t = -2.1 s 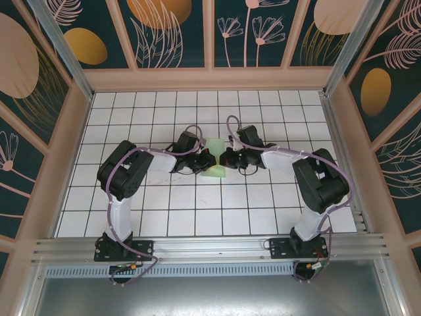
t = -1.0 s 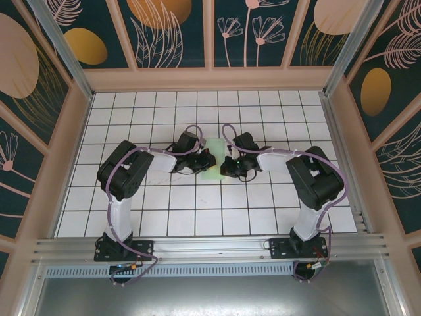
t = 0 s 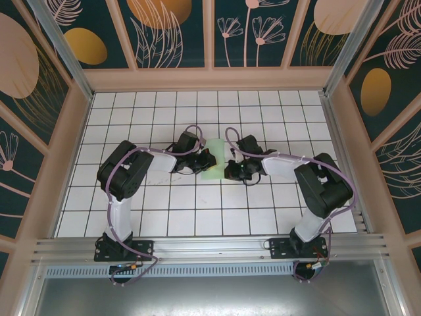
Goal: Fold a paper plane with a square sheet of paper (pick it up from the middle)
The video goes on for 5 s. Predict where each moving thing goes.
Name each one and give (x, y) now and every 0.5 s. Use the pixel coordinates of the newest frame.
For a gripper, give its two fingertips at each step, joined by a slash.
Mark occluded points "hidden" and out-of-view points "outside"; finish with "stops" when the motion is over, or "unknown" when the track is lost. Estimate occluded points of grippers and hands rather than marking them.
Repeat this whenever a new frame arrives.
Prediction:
robot's left gripper: (215, 164)/(216, 164) (215, 164)/(216, 164) (213, 162)/(214, 162) (215, 166)/(216, 165) (216, 167)/(216, 166) (209, 161)/(210, 161) (196, 148)/(196, 147) (212, 158)/(212, 158) (210, 159)/(210, 159) (210, 159)/(210, 159) (208, 149)/(215, 146)
robot's right gripper: (226, 176)/(226, 177) (221, 173)/(222, 173) (222, 174)/(222, 174) (222, 174)/(222, 174) (222, 174)/(222, 174) (222, 174)/(222, 174) (221, 174)/(222, 174) (217, 166)/(218, 166) (218, 171)/(219, 172) (225, 179)/(225, 179) (230, 153)/(235, 155)

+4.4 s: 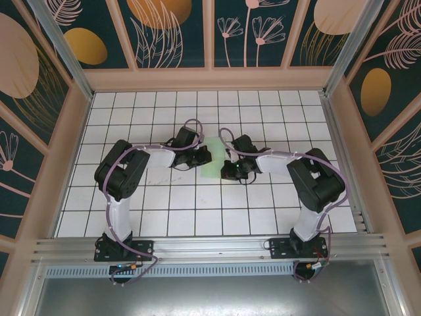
light green paper sheet: (212, 157) (213, 157) (213, 157) (213, 157) (213, 156) (213, 155) (191, 144) (169, 134) (154, 137) (177, 138) (186, 143)
robot's left gripper: (210, 159)/(210, 159) (209, 153)/(215, 151) (193, 154)/(203, 148) (198, 155)/(208, 147) (205, 160)/(211, 155) (211, 156)/(214, 154) (212, 153)/(212, 152) (184, 124)/(184, 124) (165, 139)/(166, 139) (184, 151)/(185, 151) (200, 144)/(213, 147)
robot's right gripper: (222, 177)/(223, 177) (231, 158)/(235, 159) (222, 155)/(228, 158) (220, 155)/(222, 156) (223, 155)/(224, 155) (224, 155)/(224, 155) (225, 143)/(234, 147) (241, 128)/(256, 133) (244, 131)/(259, 137) (248, 135)/(263, 142) (247, 137)/(262, 144)

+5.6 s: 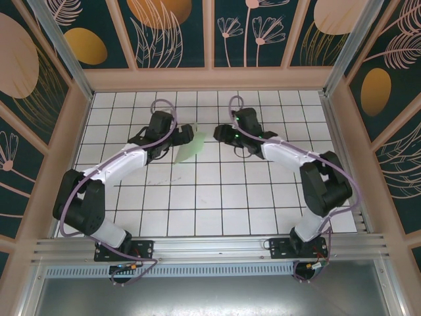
light green paper sheet: (189, 144) (189, 144) (192, 153) (206, 158) (219, 161) stops
robot's left gripper: (168, 136)/(189, 131) (143, 158)/(159, 146) (146, 156)/(162, 144) (154, 152)/(169, 141) (172, 152)/(185, 144) (205, 153)/(210, 151) (214, 151)/(217, 150) (211, 155)/(213, 155) stops
robot's right gripper: (216, 133)/(225, 136) (175, 135)/(183, 137) (178, 150)/(186, 150) (195, 164)/(203, 161) (212, 153)/(224, 152) (233, 158)/(244, 164) (232, 161)/(242, 168) (230, 164)/(239, 171) (225, 168)/(232, 174) (223, 168)/(230, 174) (219, 171)/(225, 176)

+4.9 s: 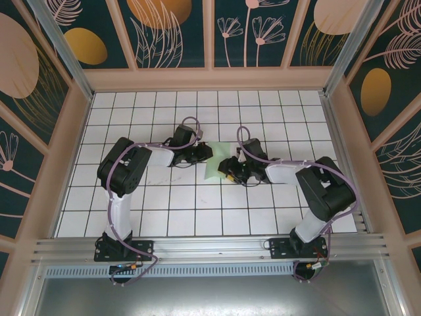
robot's left gripper: (211, 155)/(212, 155) (211, 155)/(212, 155) (210, 155)/(212, 155) (208, 154)/(211, 153) (207, 163)/(209, 163) (207, 163)/(209, 163) (210, 154)/(212, 153) (210, 154)/(211, 154) (211, 152)/(212, 152) (209, 144)/(210, 144) (207, 148)/(207, 148)
robot's right gripper: (219, 170)/(225, 175) (218, 172)/(223, 177) (223, 170)/(225, 172) (223, 167)/(223, 167) (224, 168)/(225, 169) (224, 172)/(226, 175) (226, 171)/(226, 172) (223, 171)/(224, 171) (213, 160)/(213, 160) stops

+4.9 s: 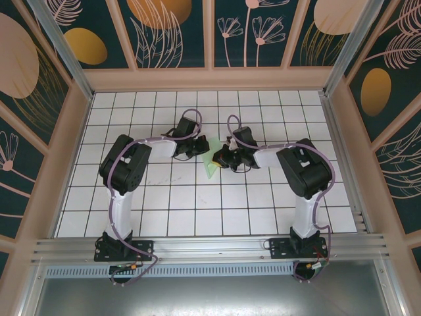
robot's left gripper: (207, 148)/(207, 148) (207, 148)/(207, 148) (207, 149)/(208, 148) (207, 149)/(208, 148) (207, 149)/(208, 148) (207, 149)/(208, 148) (207, 149)/(208, 148) (208, 149)/(208, 148) (208, 149)/(208, 148) (204, 147)/(206, 146) (194, 150)/(197, 148)

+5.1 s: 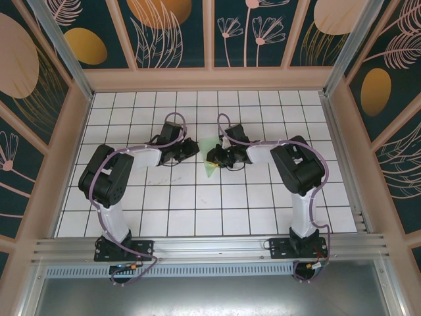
robot's left gripper: (196, 150)/(198, 149) (203, 156)/(204, 156) (204, 157)/(206, 156) (203, 159)/(205, 158) (205, 159)/(205, 159) (205, 158)/(205, 158) (205, 158)/(205, 158) (204, 156)/(205, 156) (199, 151)/(204, 149) (211, 164)/(213, 163) (210, 167)/(212, 166)
robot's right gripper: (207, 160)/(210, 162) (209, 162)/(210, 162) (209, 162)/(210, 162) (209, 162)/(210, 162) (209, 160)/(210, 160) (215, 156)/(215, 157) stops

